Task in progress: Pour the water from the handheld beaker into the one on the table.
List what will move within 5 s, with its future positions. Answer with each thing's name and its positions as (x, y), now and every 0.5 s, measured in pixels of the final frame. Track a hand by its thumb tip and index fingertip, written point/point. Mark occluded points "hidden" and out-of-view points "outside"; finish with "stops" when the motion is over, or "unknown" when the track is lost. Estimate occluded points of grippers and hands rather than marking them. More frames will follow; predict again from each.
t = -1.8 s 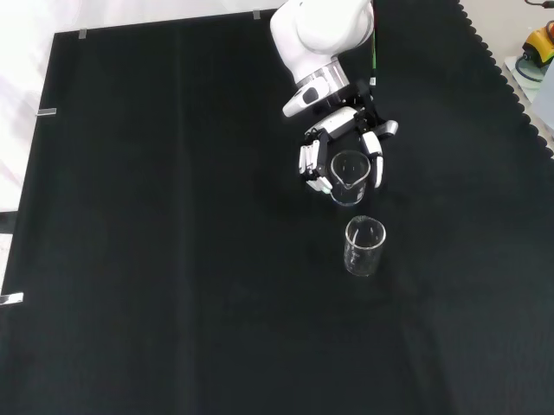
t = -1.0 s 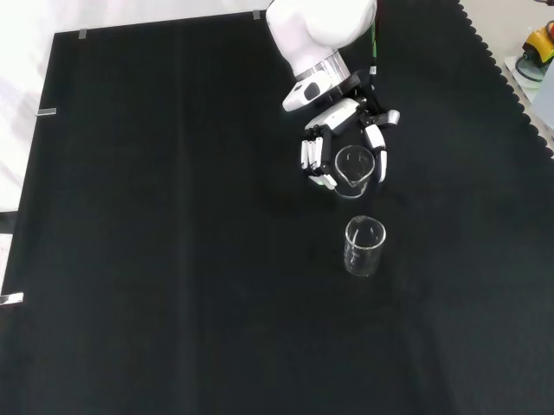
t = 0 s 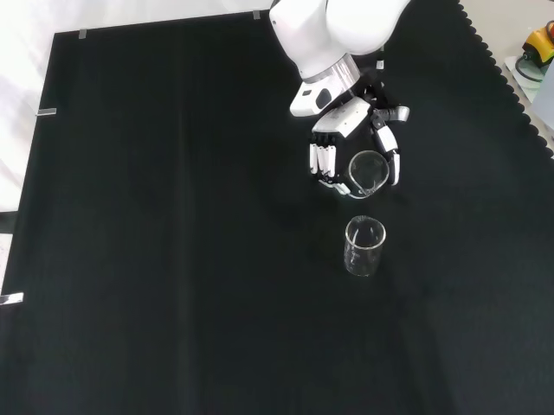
clear glass beaker: (366, 175) (371, 179) (371, 182) (369, 185) (366, 188) (367, 190) (369, 191) stops
white and black five-fingered robot hand: (394, 184)/(349, 192) (399, 189)/(354, 198) (399, 192)/(354, 201) (395, 194)/(350, 202) (392, 196)/(346, 204) (394, 198)/(348, 206) (397, 201)/(350, 208) (397, 202)/(350, 209) (397, 204)/(350, 210) stops

